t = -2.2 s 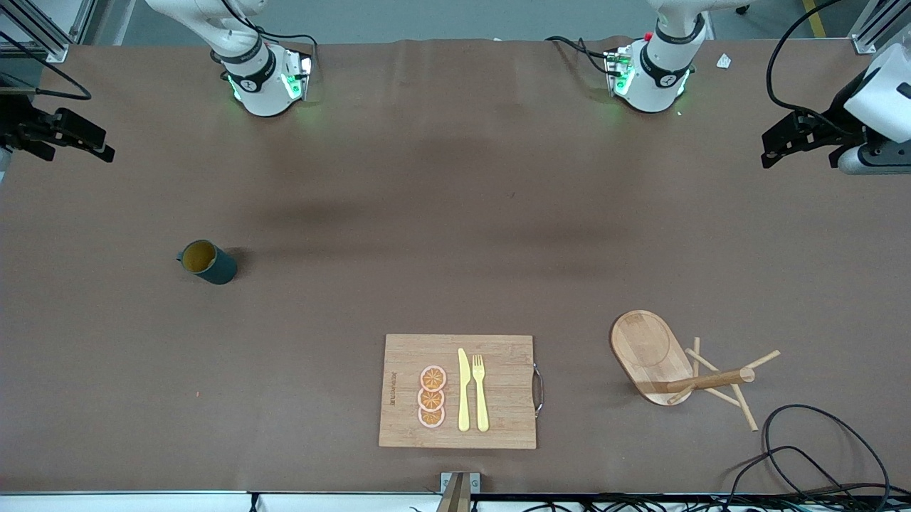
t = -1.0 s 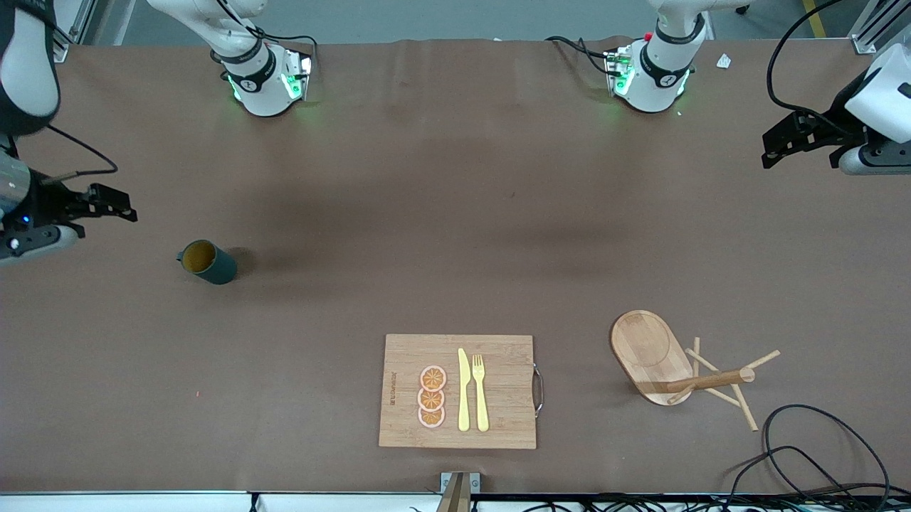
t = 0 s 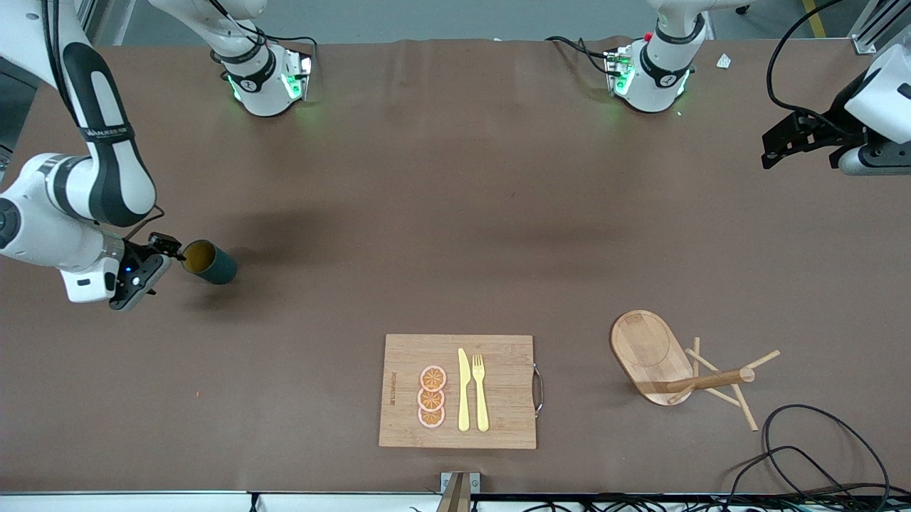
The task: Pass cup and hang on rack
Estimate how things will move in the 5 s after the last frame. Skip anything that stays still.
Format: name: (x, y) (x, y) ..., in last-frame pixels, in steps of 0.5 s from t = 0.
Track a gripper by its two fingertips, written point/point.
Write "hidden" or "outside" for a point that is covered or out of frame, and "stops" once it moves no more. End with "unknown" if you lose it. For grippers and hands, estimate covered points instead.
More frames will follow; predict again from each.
dark teal mug: (208, 262) (208, 262) (225, 254) (252, 242) (299, 228) (390, 214) (446, 219) (468, 228) stops
robot's left gripper: (765, 164)/(827, 164) (764, 167)/(825, 166) (763, 168)/(824, 168) (763, 168)/(824, 168) (762, 169)/(823, 169) (762, 170)/(823, 170) (762, 170)/(823, 170) (762, 170)/(823, 170) (762, 170)/(823, 170) (761, 173)/(822, 173) (745, 174)/(805, 171)
robot's right gripper: (151, 290)/(179, 258) (178, 284)/(202, 258) (191, 273)/(194, 270) (206, 258)/(207, 257) (278, 236)/(279, 235) (374, 213)/(375, 213) (426, 221)/(428, 221) (452, 230)/(454, 229) (444, 233)/(466, 230) (433, 232)/(472, 228) (340, 232)/(386, 233)

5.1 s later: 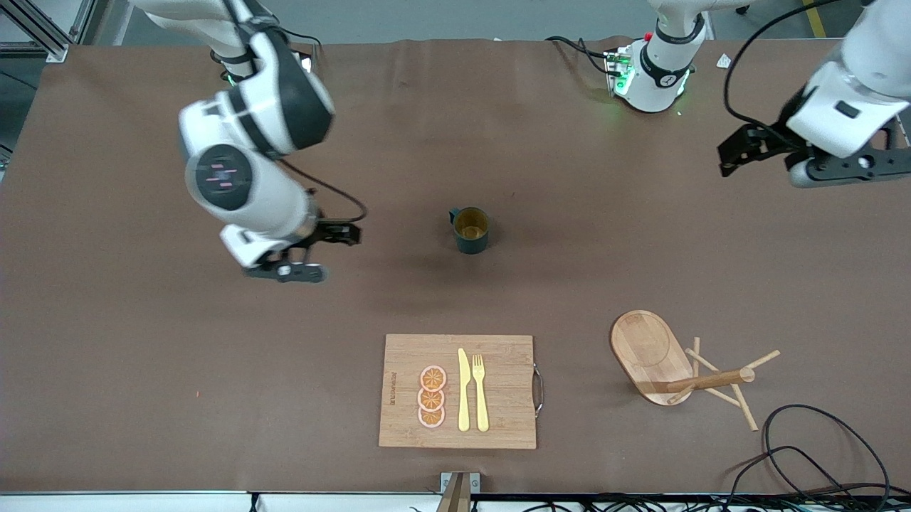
robot's left gripper: (725, 172)/(784, 167) (618, 160)/(671, 145) (542, 160)/(589, 137) (484, 168)/(520, 140) (459, 176)/(486, 148) (450, 186)/(477, 162) (438, 207)/(466, 185) (433, 223)/(459, 204) (438, 225)/(461, 208) (447, 231)/(468, 216) (451, 231)/(468, 219)
robot's right gripper: (302, 237)/(348, 240) (178, 249)/(228, 247) (90, 231)/(140, 228) (74, 228)/(126, 225) (84, 231)/(135, 227) (75, 222)/(127, 217) (42, 171)/(100, 165) (32, 157)/(91, 152) (30, 144)/(90, 138) stops

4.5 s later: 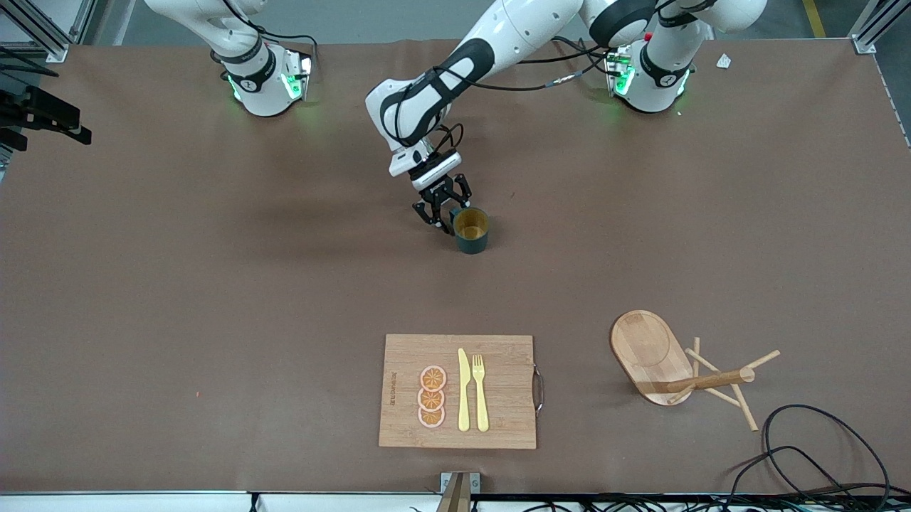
dark teal mug: (470, 229) (470, 232) (470, 235) (468, 236) (469, 236) (498, 236) (554, 247) (621, 277) (643, 312) (653, 334) (652, 342)
robot's left gripper: (448, 231)/(468, 216) (451, 231)/(468, 219) (456, 229)/(465, 222) (455, 228)/(462, 224) (447, 229)/(453, 224) (468, 226)/(474, 218) (526, 231)/(532, 222) (603, 265)/(607, 254) (631, 299)/(633, 288) (651, 328)/(651, 316) (652, 339)/(650, 327)

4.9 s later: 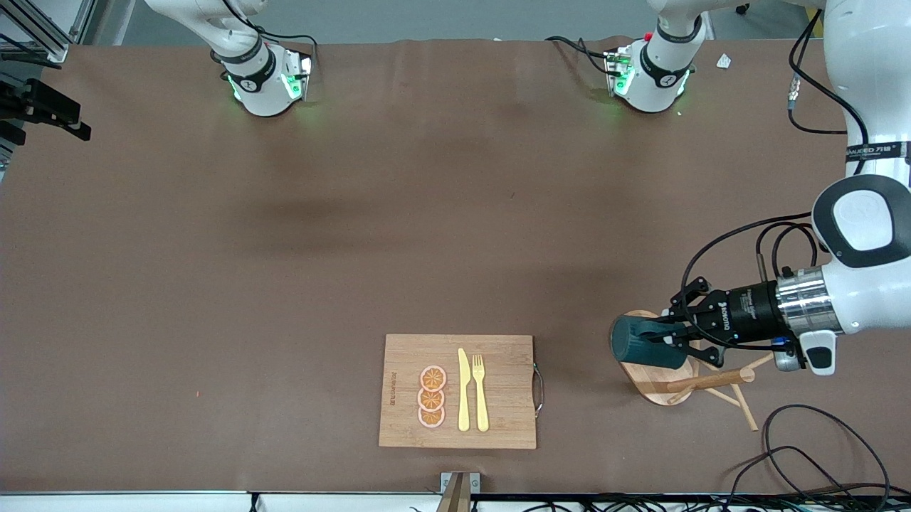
dark teal mug: (651, 341) (661, 345) (677, 345) (686, 344) (686, 346) (685, 347) (685, 349) (686, 353) stops
robot's left gripper: (649, 337)/(648, 326) (661, 345)/(660, 333) (681, 340)/(680, 328) (692, 339)/(691, 328) (693, 342)/(691, 331) (691, 342)/(690, 331) (691, 344)/(690, 333) (693, 347)/(691, 336) (694, 350)/(692, 339) (694, 352)/(692, 339) (707, 370)/(699, 325)

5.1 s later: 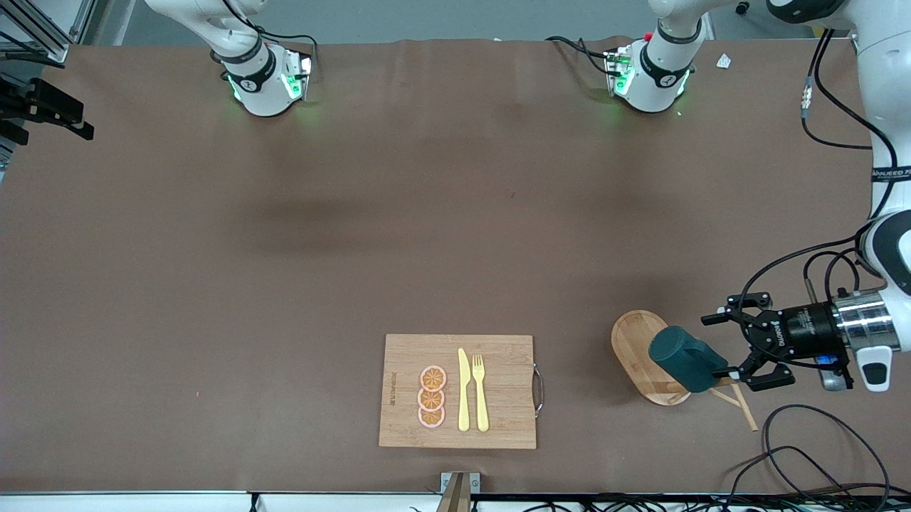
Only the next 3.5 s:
robot's left gripper: (712, 372)/(702, 324) (723, 341)/(724, 296) (728, 283)/(759, 250) (741, 231)/(792, 211) (757, 189)/(813, 176) (754, 164)/(812, 156) (756, 156)/(817, 154) (765, 155)/(827, 156)

